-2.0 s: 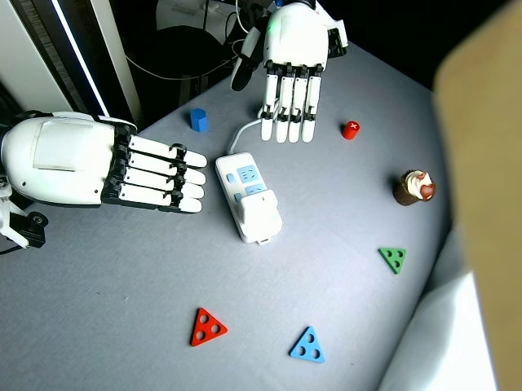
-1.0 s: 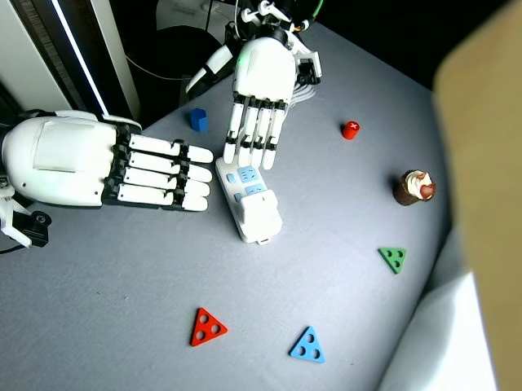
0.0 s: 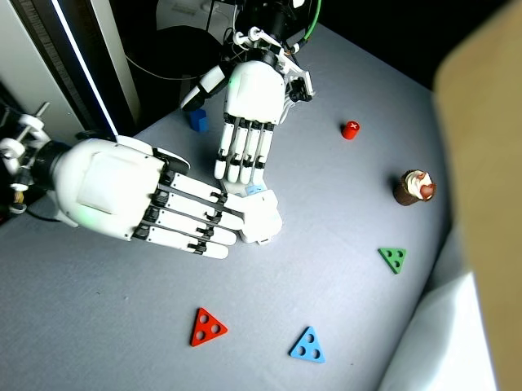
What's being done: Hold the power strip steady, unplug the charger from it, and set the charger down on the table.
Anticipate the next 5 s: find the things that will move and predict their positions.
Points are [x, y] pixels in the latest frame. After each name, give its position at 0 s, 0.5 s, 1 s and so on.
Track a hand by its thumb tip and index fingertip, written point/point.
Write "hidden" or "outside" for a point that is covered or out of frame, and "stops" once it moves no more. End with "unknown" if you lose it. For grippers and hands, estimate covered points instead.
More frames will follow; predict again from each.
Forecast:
left robot hand: [188, 168]/[249, 206] [214, 188]/[272, 237] [232, 182]/[290, 229] [252, 179]/[306, 226] [258, 183]/[309, 231] [259, 188]/[310, 234] [263, 188]/[312, 232] [261, 190]/[298, 222] [255, 194]/[279, 220] [259, 191]/[282, 217] [269, 176]/[300, 200]

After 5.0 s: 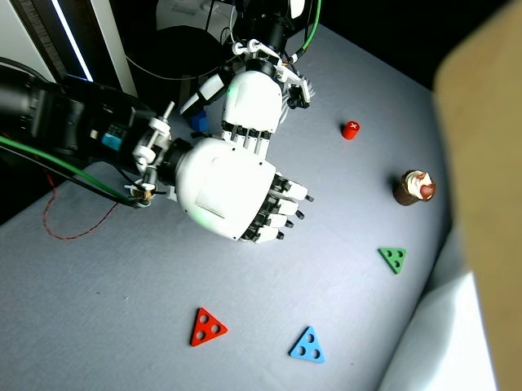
white charger: hidden hidden hidden [198, 242] [191, 231] [185, 234] [193, 236] stops
white power strip with blue sockets: [246, 197] [246, 197] [246, 197] [246, 197] [246, 197] [246, 197] [246, 197] [246, 197] [257, 195] stops
left robot hand: [269, 176]/[300, 200] [241, 195]/[272, 217] [215, 212]/[246, 229] [196, 222]/[232, 227] [184, 217]/[223, 219] [179, 219]/[217, 221] [179, 215]/[228, 213] [175, 200]/[255, 205] [175, 147]/[270, 160] [139, 142]/[220, 176] [126, 143]/[201, 184]
right robot hand: [181, 115]/[216, 183] [181, 114]/[216, 183] [181, 114]/[216, 183] [182, 114]/[217, 183] [184, 114]/[218, 183] [184, 114]/[218, 183] [184, 114]/[218, 183] [184, 114]/[218, 183] [193, 116]/[233, 181] [204, 109]/[253, 177] [211, 102]/[270, 172]

